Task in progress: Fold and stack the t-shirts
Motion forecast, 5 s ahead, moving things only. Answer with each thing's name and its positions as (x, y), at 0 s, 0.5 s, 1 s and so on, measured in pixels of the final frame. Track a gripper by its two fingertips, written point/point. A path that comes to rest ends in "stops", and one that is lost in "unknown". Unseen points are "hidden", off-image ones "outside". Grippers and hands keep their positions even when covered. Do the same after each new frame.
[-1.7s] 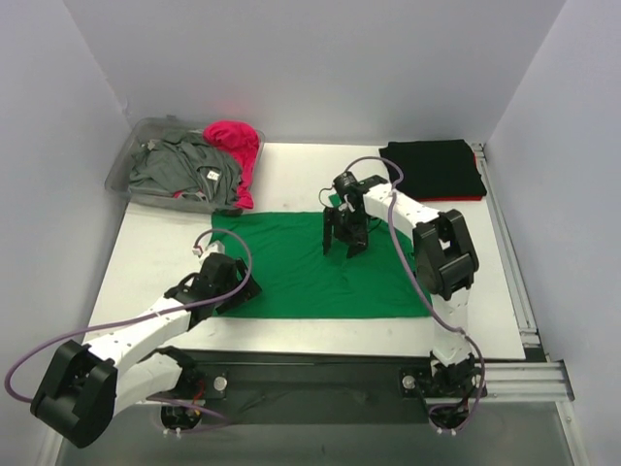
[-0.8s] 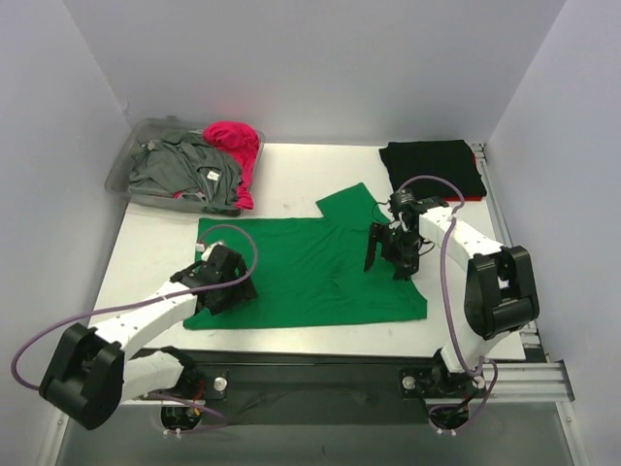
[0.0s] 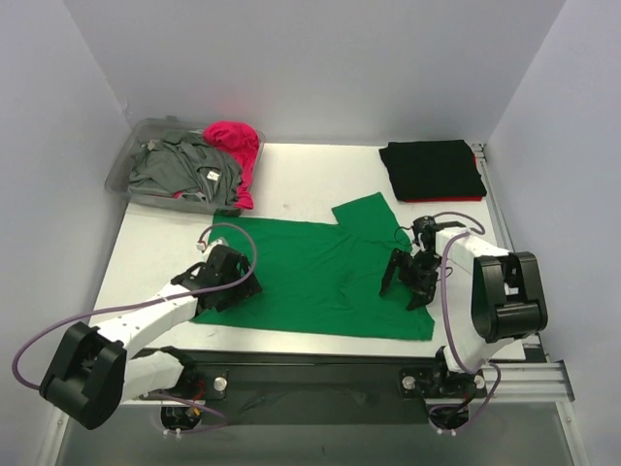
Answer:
green t-shirt: (322, 275) (319, 286) (317, 292) stops
robot's left gripper: (236, 301)/(260, 289) (236, 318)/(259, 305) (229, 315)/(254, 301) (217, 286)/(242, 272) (217, 269)/(238, 257) (219, 261)/(239, 251) (218, 261)/(238, 250) (209, 256)/(226, 248) (203, 245)/(211, 241) (198, 240)/(209, 235) (206, 236)/(206, 236)
robot's right gripper: (381, 294)/(408, 308) (385, 306)/(412, 321) (391, 285)/(419, 300) (390, 214)/(419, 225) (373, 201)/(393, 205) (362, 204)/(379, 207) (362, 206)/(377, 208) (370, 207)/(373, 208) (375, 211)/(378, 211) stops

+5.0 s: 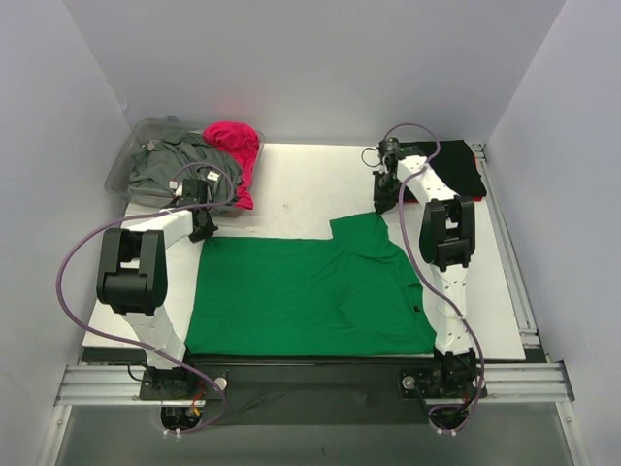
green t-shirt: (317, 292) (323, 278) (326, 272) (324, 282) (325, 289) stops
robot's left gripper: (206, 236)/(206, 236) (211, 225)/(211, 225) (213, 220)/(213, 220) (210, 242)/(210, 242) (207, 258)/(207, 258) (205, 265)/(205, 265) (200, 285)/(215, 275) (217, 271)/(232, 262) (230, 271)/(245, 263) stops
robot's right gripper: (378, 212)/(381, 213) (391, 182)/(394, 183) (393, 202)/(396, 203) (407, 243)/(410, 244) (414, 261)/(417, 262) (418, 272)/(421, 273) (408, 287)/(437, 296) (378, 255)/(398, 260) (364, 258)/(381, 261) (362, 262)/(375, 264) (366, 271)/(369, 271)

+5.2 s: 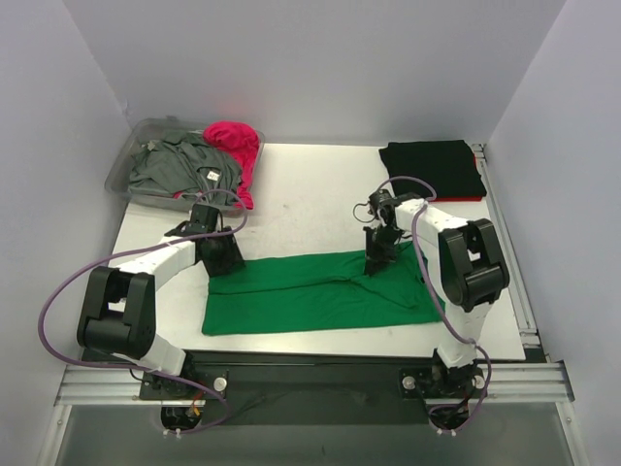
green t-shirt: (326, 292) (326, 292) (326, 292) (326, 292) (326, 292) (326, 292) (326, 292) (326, 292) (321, 279) stops
robot's left gripper: (229, 271)/(244, 264) (227, 272)/(243, 265) (227, 272)/(243, 266) (227, 283)/(242, 277) (225, 291)/(241, 285) (226, 300)/(242, 295) (232, 287)/(248, 281) (234, 300)/(250, 294) (233, 312)/(249, 305) (239, 301)/(255, 295) (245, 308)/(262, 302)
robot's right gripper: (366, 273)/(368, 274) (363, 285)/(366, 285) (355, 297)/(368, 297) (351, 291)/(372, 292) (352, 290)/(373, 291) (352, 287)/(373, 289) (369, 274)/(389, 280) (374, 274)/(394, 280) (360, 240)/(379, 244) (366, 243)/(387, 247) (360, 251)/(380, 254)

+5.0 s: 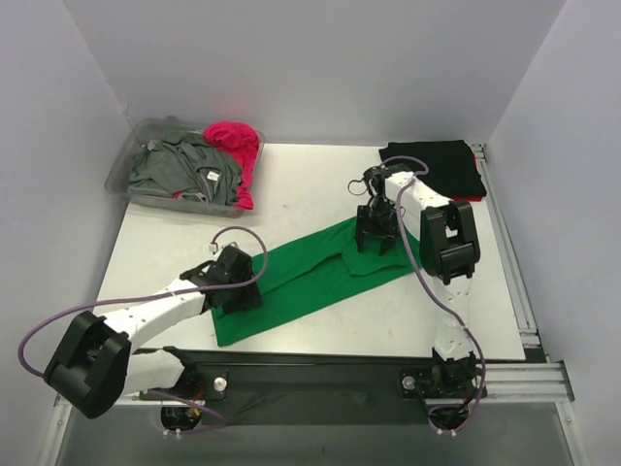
green t-shirt: (320, 275) (314, 279) (315, 278) (316, 277) (320, 271) (327, 265) stops
robot's left gripper: (244, 306)/(261, 300) (266, 334)/(283, 329) (267, 328)/(284, 322) (269, 331)/(285, 325) (287, 327)/(303, 322) (319, 325)/(334, 322) (270, 321)/(287, 316) (243, 336)/(262, 332) (246, 338)/(264, 336) (247, 338)/(265, 337) (253, 339)/(266, 338)
robot's right gripper: (361, 250)/(381, 253) (349, 238)/(368, 241) (352, 236)/(376, 239) (351, 242)/(374, 245) (341, 223)/(364, 229) (337, 213)/(361, 222) (348, 215)/(374, 223) (342, 332)/(367, 332) (329, 358)/(348, 360) (325, 360)/(340, 363) (331, 363)/(338, 365)

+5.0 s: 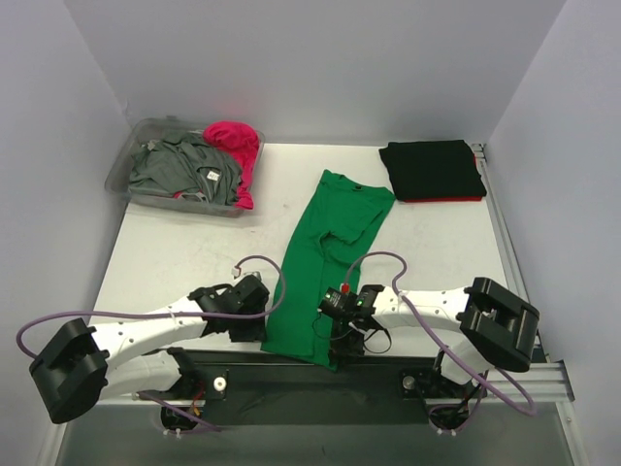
green t-shirt: (328, 264) (328, 264) (325, 270) (326, 275) (333, 255) (335, 245) (336, 238) (336, 231) stops
robot's left gripper: (253, 339)/(265, 338) (262, 343)/(268, 342) (261, 351)/(261, 351) (264, 349)/(264, 349) (287, 306)/(287, 306) (297, 261)/(297, 261) (304, 236)/(304, 236) (303, 228)/(303, 228) (286, 231)/(304, 223) (271, 264)/(290, 260) (270, 268)/(288, 264)
robot's right gripper: (331, 364)/(338, 365) (331, 364)/(337, 366) (336, 369)/(340, 370) (341, 371)/(345, 372) (348, 319)/(351, 321) (360, 275)/(364, 277) (366, 252)/(369, 254) (365, 248)/(368, 249) (356, 250)/(381, 260) (350, 290)/(368, 295) (349, 288)/(359, 291)

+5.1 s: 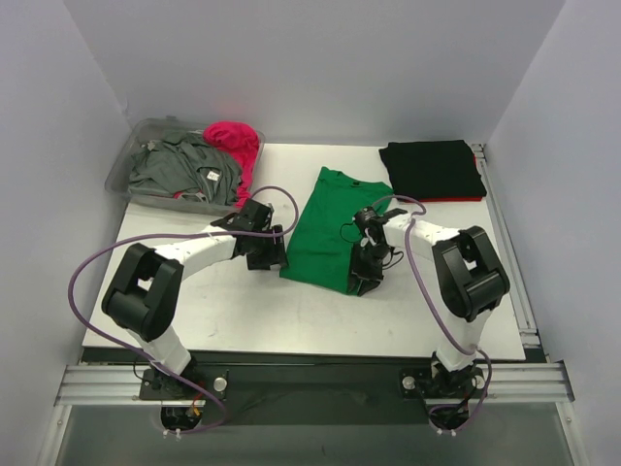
green t-shirt: (335, 231) (335, 232) (335, 232) (334, 243) (329, 261) (324, 275) (322, 279) (325, 269) (325, 264) (325, 261) (324, 257)
robot's left gripper: (270, 268)/(287, 265) (270, 272)/(285, 269) (283, 273)/(290, 272) (290, 289)/(290, 289) (287, 306)/(287, 306) (276, 323)/(276, 323) (275, 319)/(275, 319) (283, 288)/(283, 288) (286, 262)/(286, 262) (285, 243)/(285, 243) (274, 222)/(296, 213)
robot's right gripper: (349, 291)/(359, 294) (349, 294)/(355, 296) (349, 294)/(354, 296) (358, 305)/(362, 306) (363, 319)/(367, 319) (362, 335)/(366, 336) (366, 329)/(371, 330) (374, 292)/(378, 293) (371, 263)/(375, 264) (363, 240)/(367, 241) (351, 221)/(379, 230)

